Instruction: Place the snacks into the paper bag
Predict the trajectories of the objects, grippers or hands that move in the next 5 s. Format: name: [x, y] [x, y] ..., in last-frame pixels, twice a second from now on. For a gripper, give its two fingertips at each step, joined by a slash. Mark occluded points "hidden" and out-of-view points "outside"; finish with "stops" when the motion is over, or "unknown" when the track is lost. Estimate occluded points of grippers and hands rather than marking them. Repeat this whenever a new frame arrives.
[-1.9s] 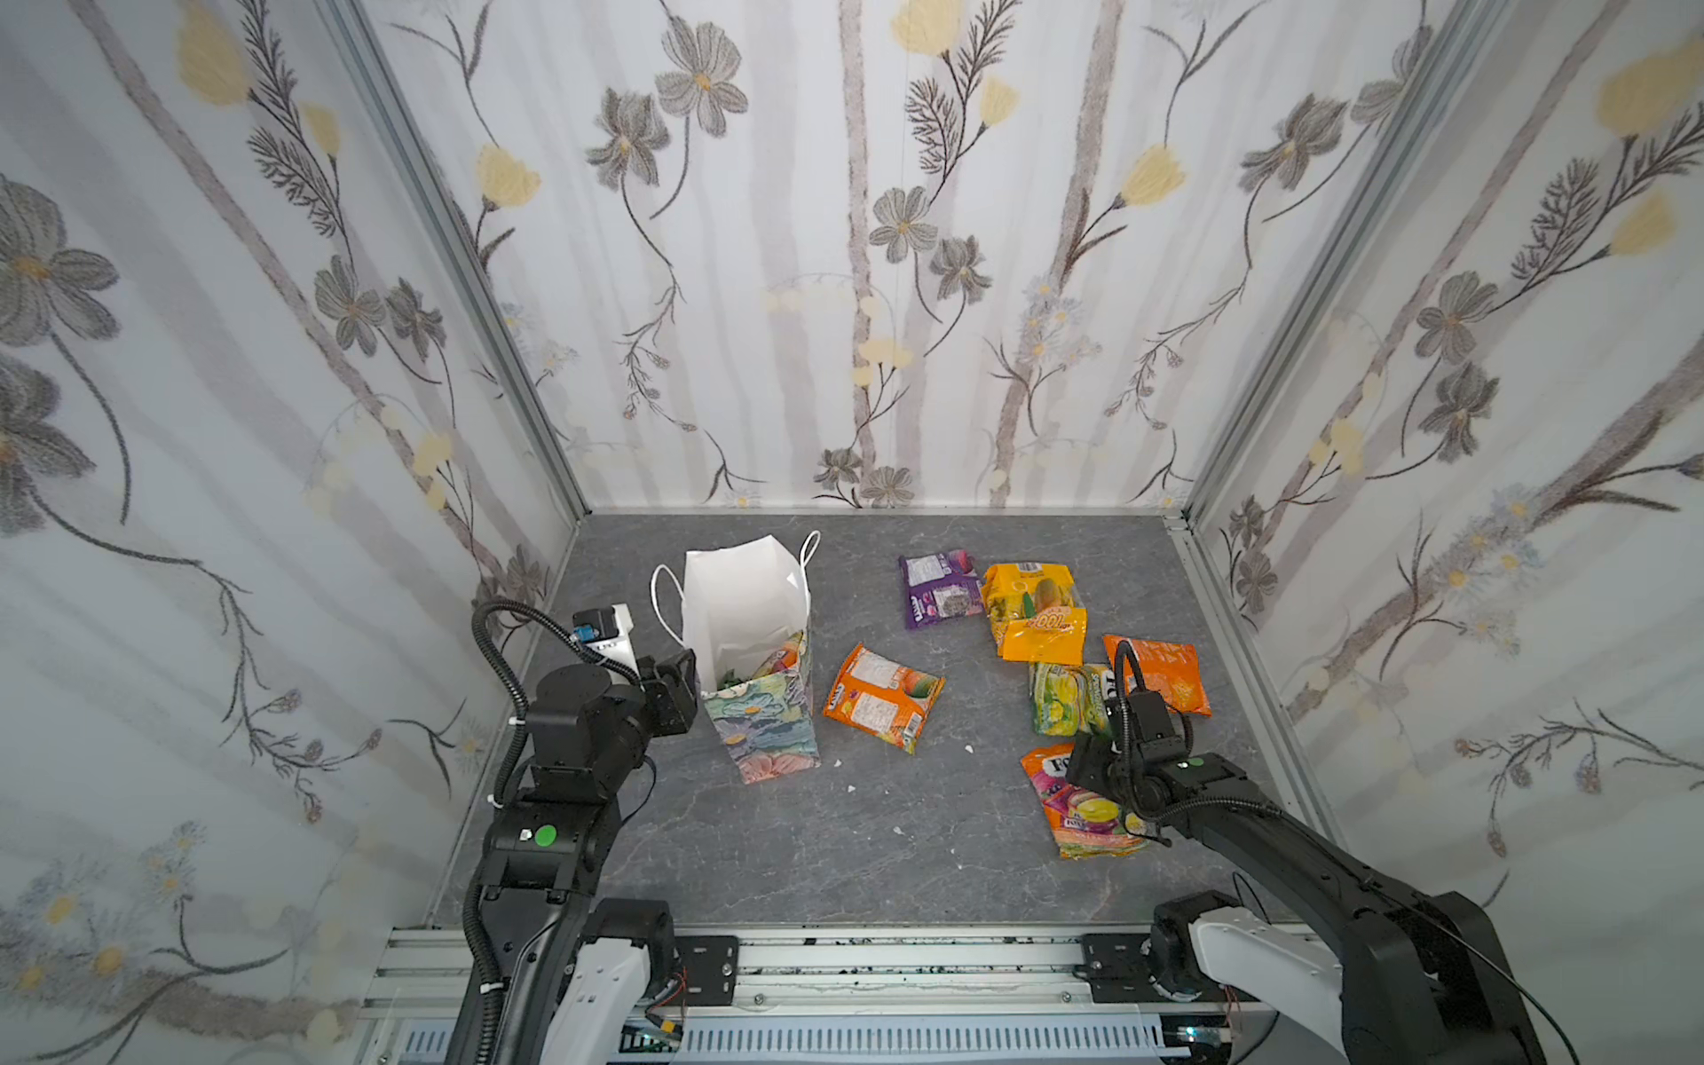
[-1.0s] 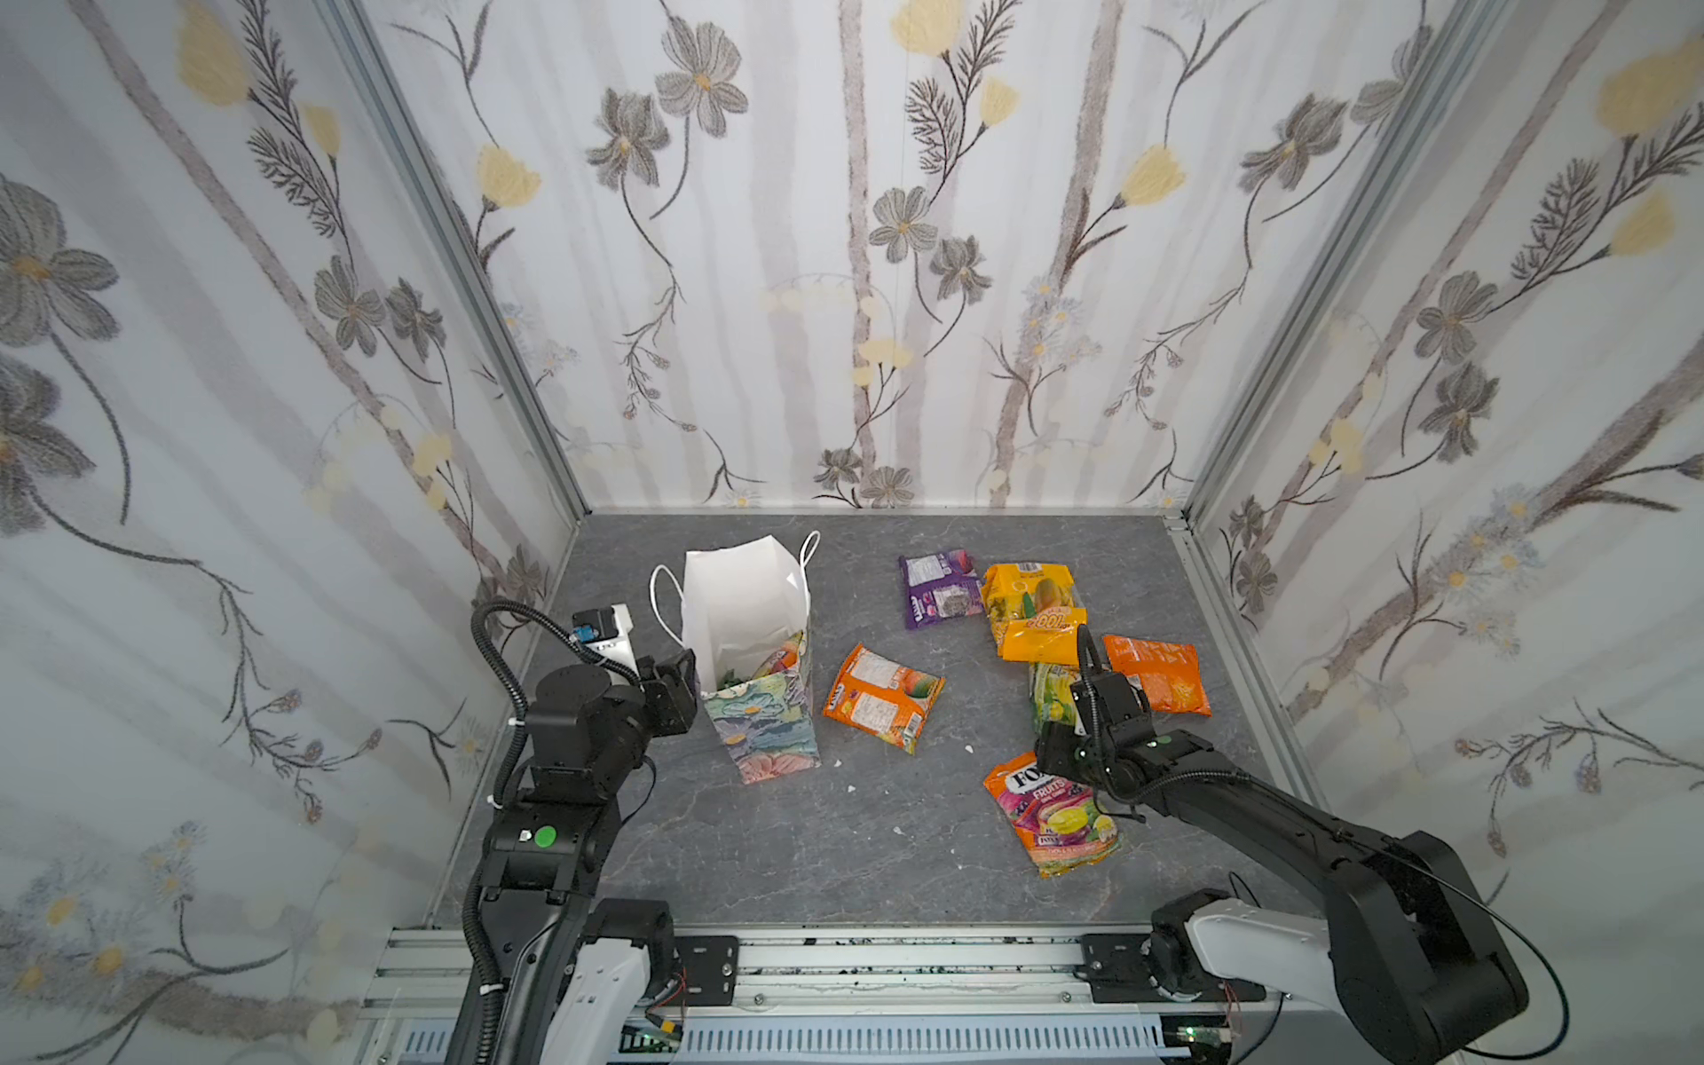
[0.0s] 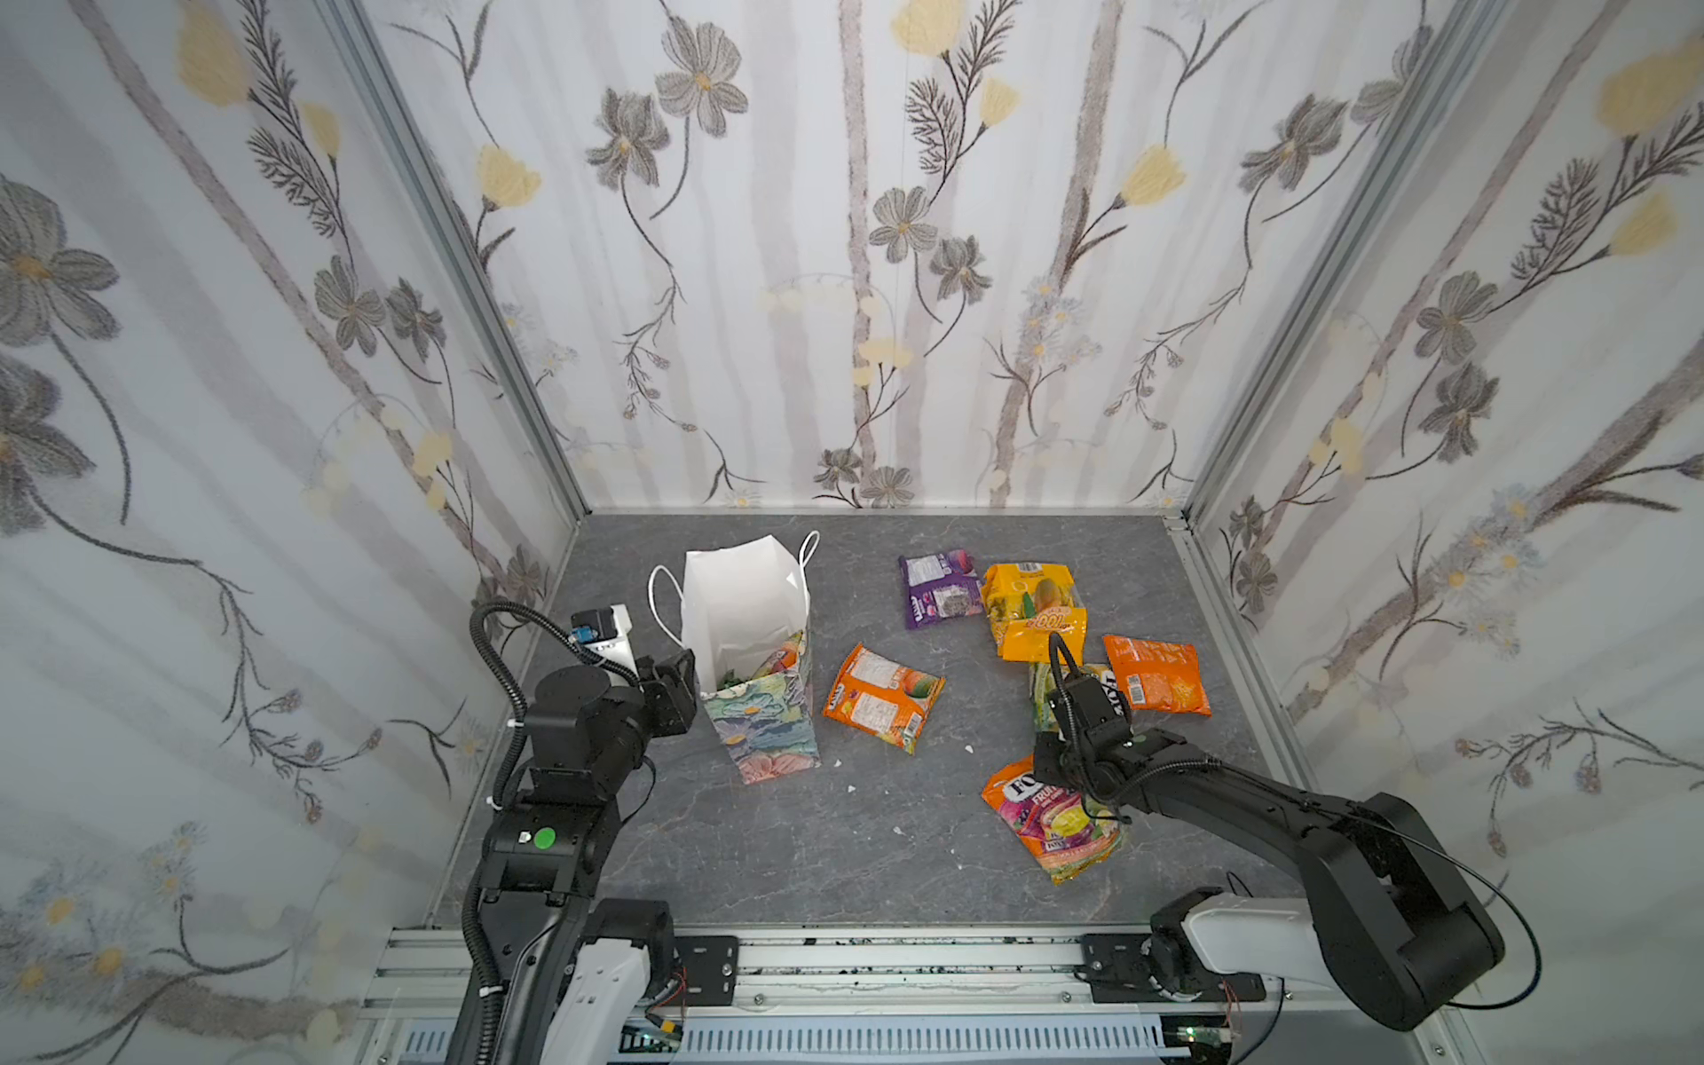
orange and pink Fox's candy pouch: [1054, 815] [1043, 799] [1029, 759] [1003, 715] [951, 680] [885, 651] [820, 621] [729, 596] [698, 559] [721, 543] [732, 551]
robot's right gripper: [1040, 760]/[1058, 762] [1040, 744]/[1041, 744] [1031, 704]/[1032, 704] [1006, 658]/[1007, 658] [960, 625]/[961, 625] [891, 588]/[893, 587] [821, 565]/[822, 564] [738, 532]/[740, 531] [697, 504]/[698, 503] [719, 487]/[720, 486] [727, 498]/[728, 497]

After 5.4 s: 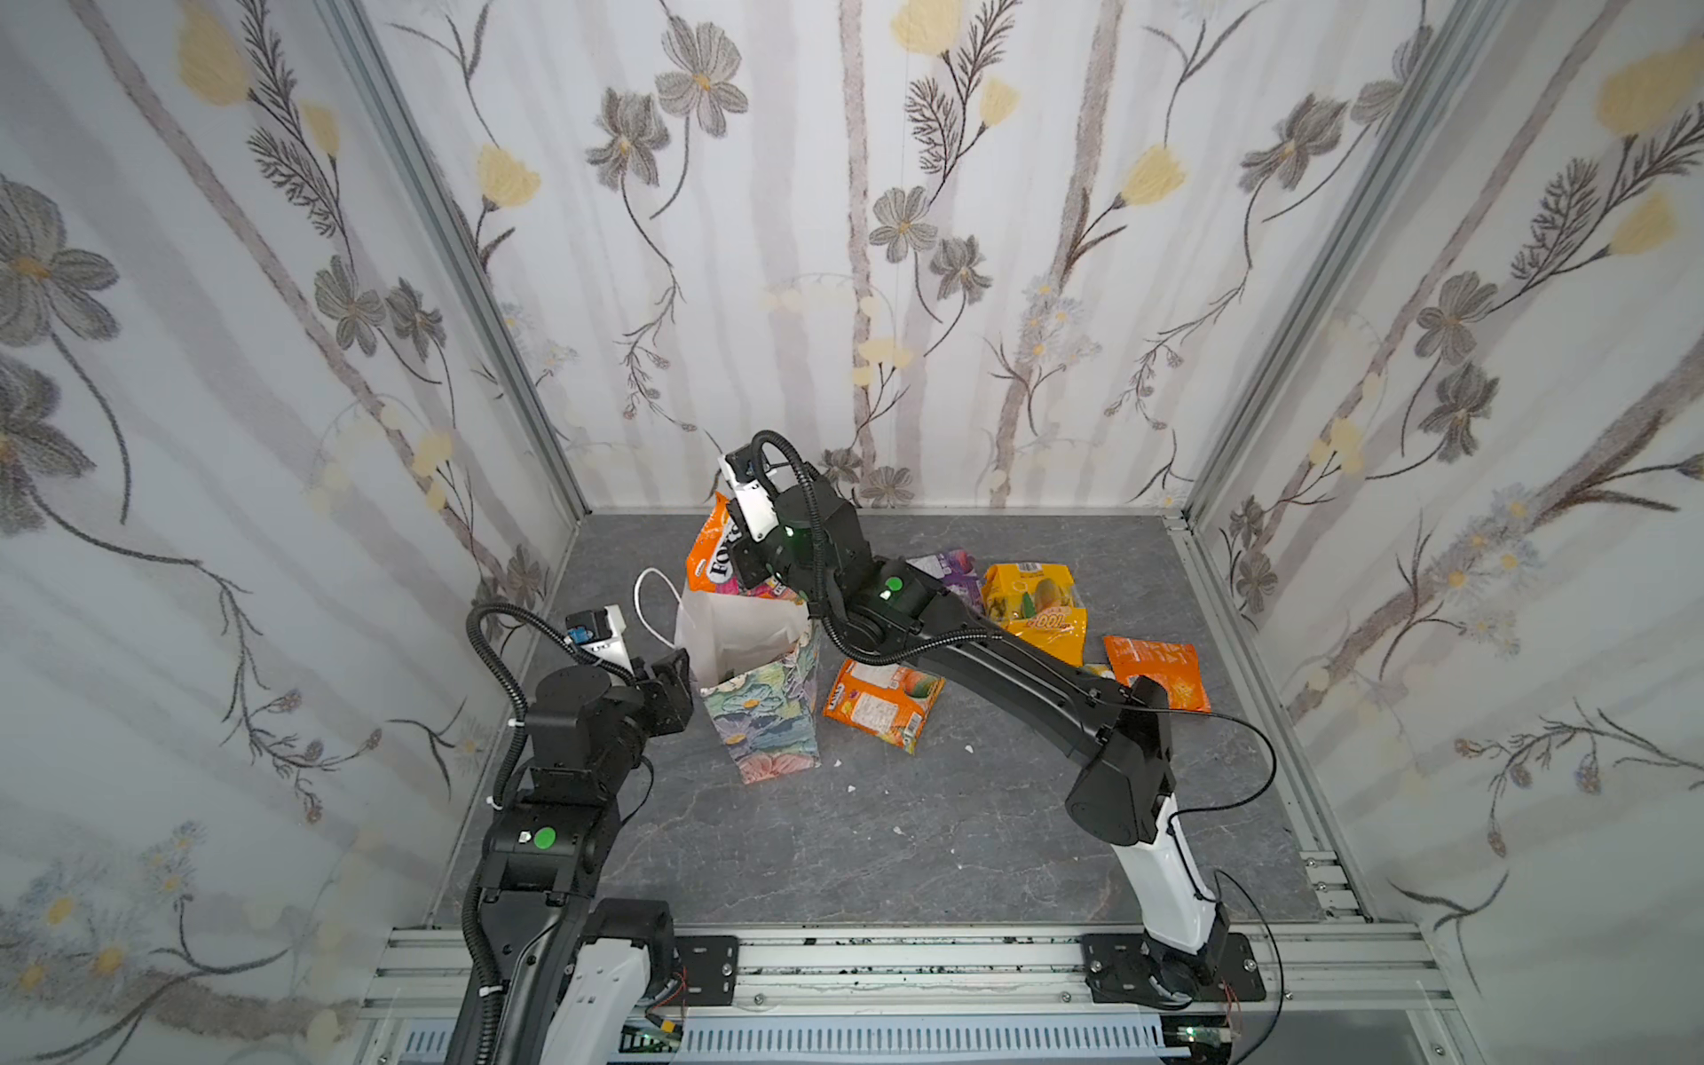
robot's right gripper: [731, 504]/[732, 503] [713, 516]/[727, 507] [704, 514]/[719, 504] [795, 584]/[821, 564] [949, 684]/[976, 677] [947, 712]/[975, 712] [930, 719]/[958, 720] [912, 717]/[939, 719] [908, 706]/[932, 711] [918, 699]/[919, 699] [929, 699]/[930, 700]

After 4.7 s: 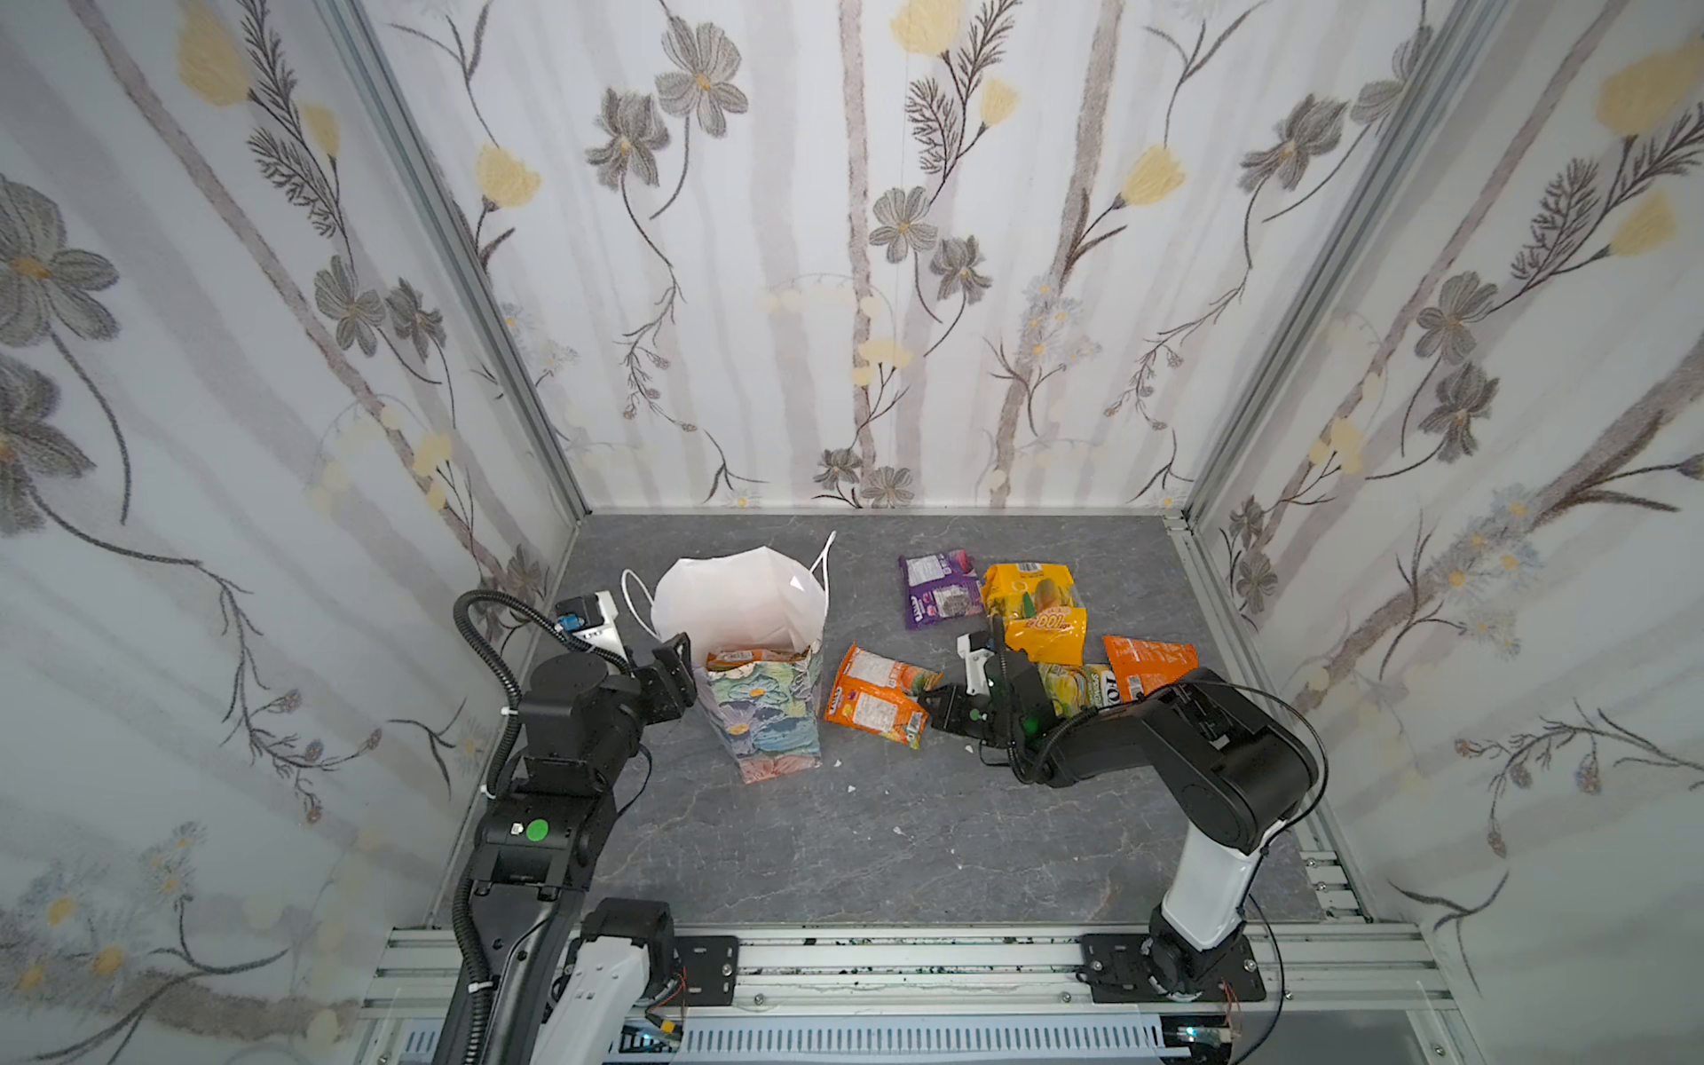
orange snack pouch with white labels: [884, 698] [905, 693] [933, 682] [923, 658] [904, 642] [886, 617] [845, 588] [770, 572] [762, 596] [743, 622] [758, 647]
robot's right gripper: [920, 699]/[921, 699] [934, 690]/[935, 691] [946, 674]/[947, 674] [935, 645]/[936, 645] [919, 636]/[920, 636] [913, 595]/[914, 594] [861, 571]/[862, 570] [765, 555]/[766, 554] [747, 575]/[747, 574] [735, 605]/[735, 604] [743, 608]/[763, 587]

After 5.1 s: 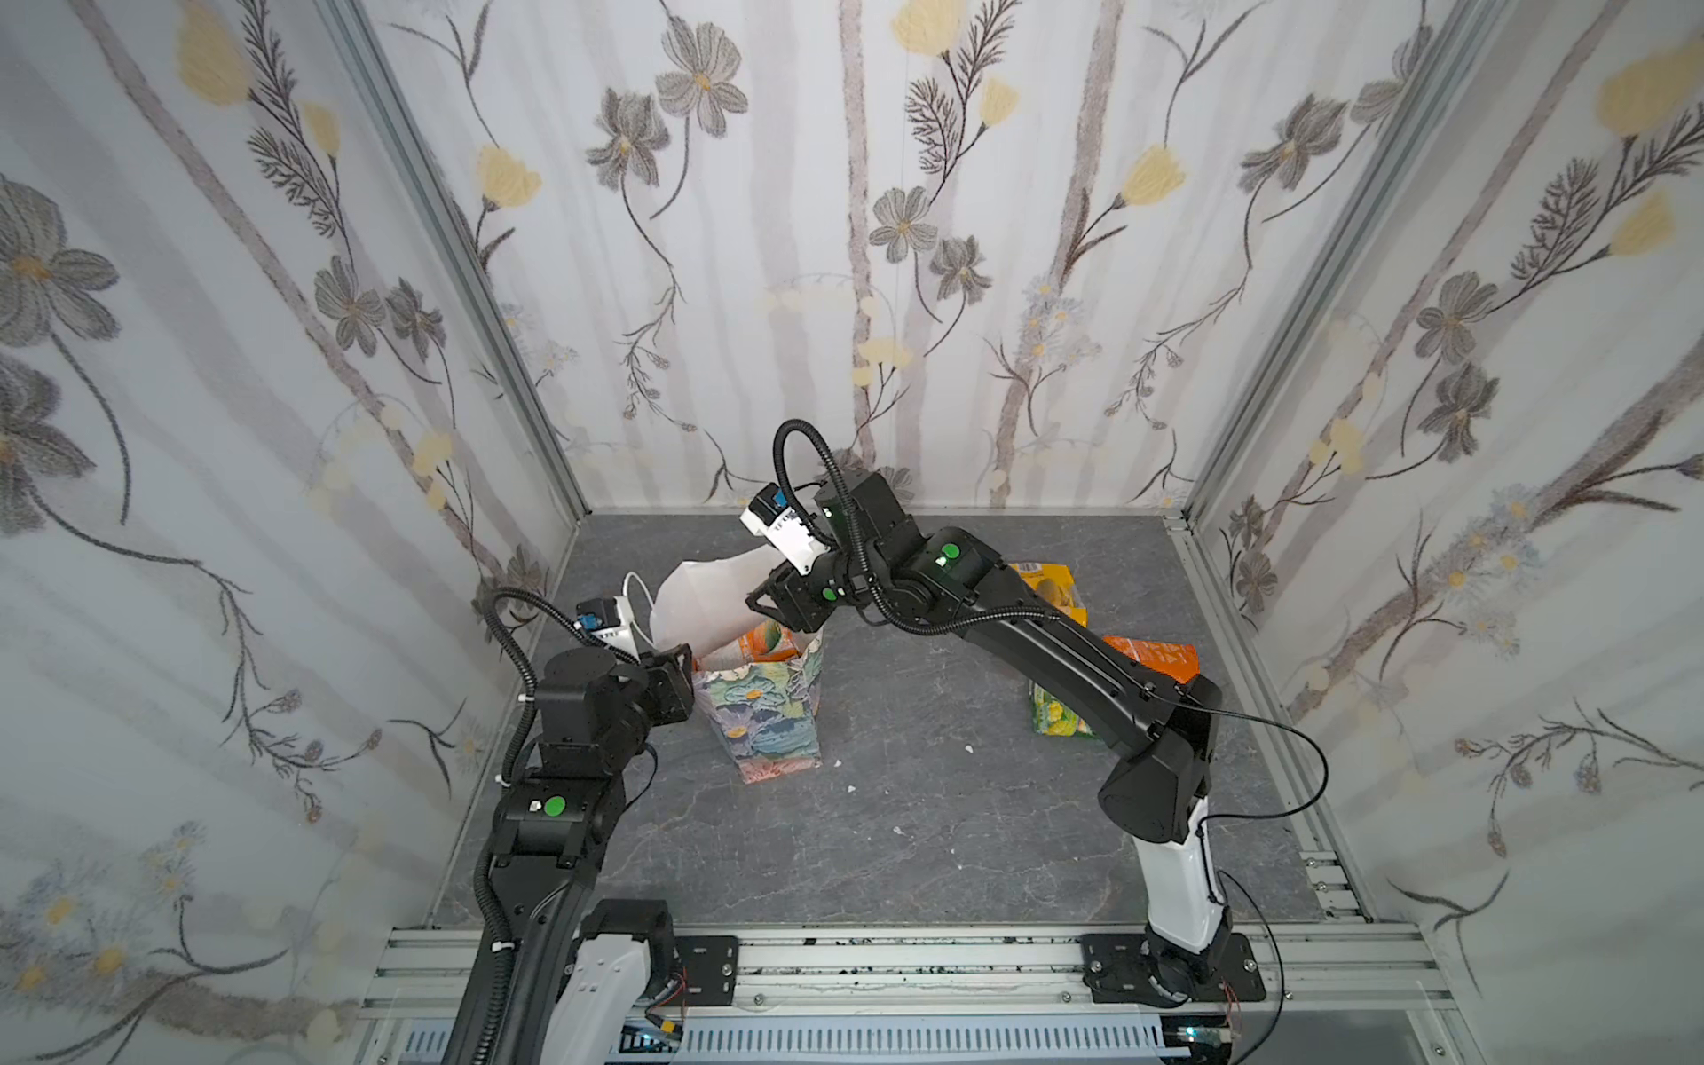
green and yellow Fox's candy pouch: [1081, 700] [1081, 700] [1081, 700] [1081, 700] [1081, 700] [1076, 705] [1035, 723] [1005, 732] stops
robot's right gripper: [749, 603]/[770, 580] [749, 605]/[769, 582] [817, 606]/[836, 588] [1001, 625]/[1043, 623] [1037, 675]/[1085, 678] [1031, 693]/[1078, 697] [978, 718]/[1019, 720] [958, 701]/[993, 705] [1040, 710]/[1079, 727] [1041, 746]/[1072, 764] [1036, 756]/[1058, 771]

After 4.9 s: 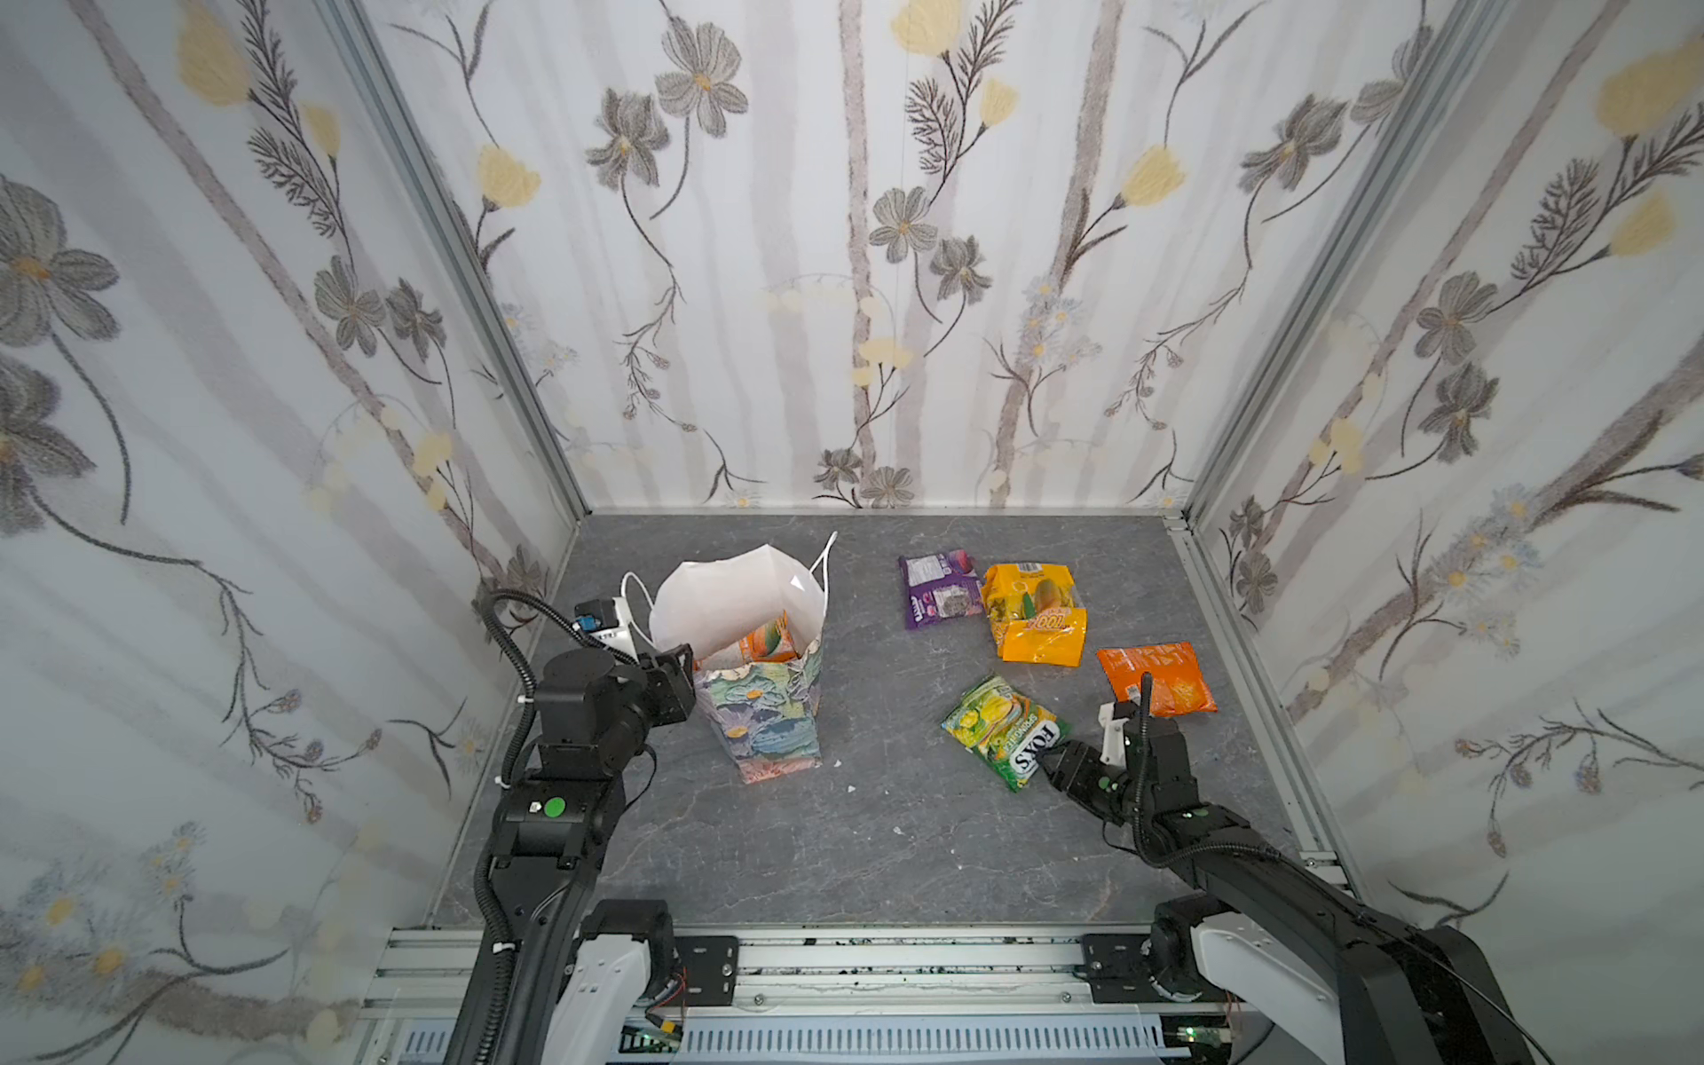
robot's right gripper: [1036, 757]/[1059, 773] [1036, 756]/[1051, 768] [1040, 751]/[1041, 752] [1037, 705]/[1037, 706] [997, 652]/[998, 652] [1009, 697]/[1046, 698] [964, 718]/[999, 709] [930, 751]/[962, 733] [936, 743]/[954, 731] [947, 734]/[948, 733] [950, 706]/[952, 706]

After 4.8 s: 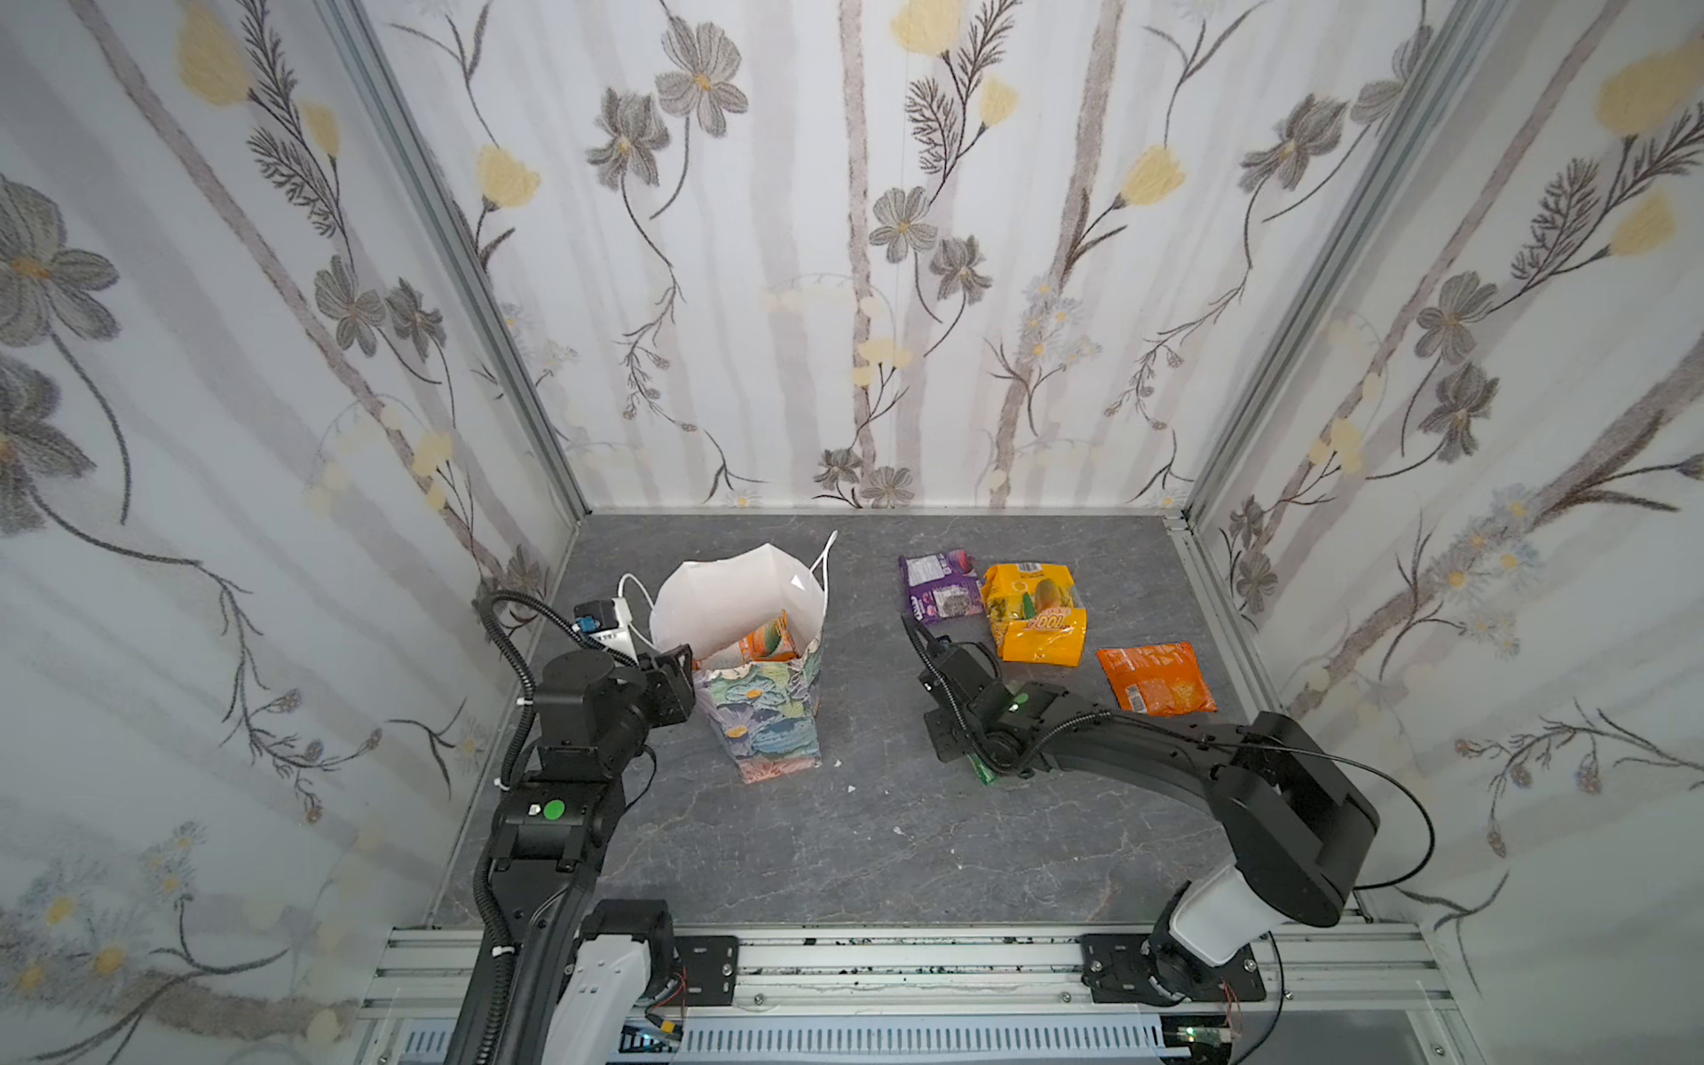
green and yellow Fox's candy pouch: [985, 732] [959, 706] [945, 659] [928, 617] [892, 593] [843, 575] [790, 576] [799, 575] [799, 594] [764, 624] [752, 647]
robot's right gripper: [949, 720]/[949, 720] [955, 677]/[956, 677] [938, 631]/[939, 631] [925, 587]/[926, 586] [895, 562]/[896, 562] [839, 547]/[840, 546] [784, 529]/[784, 528] [788, 537]/[789, 536] [789, 553]/[790, 552] [766, 570]/[781, 561] [739, 583]/[757, 570]

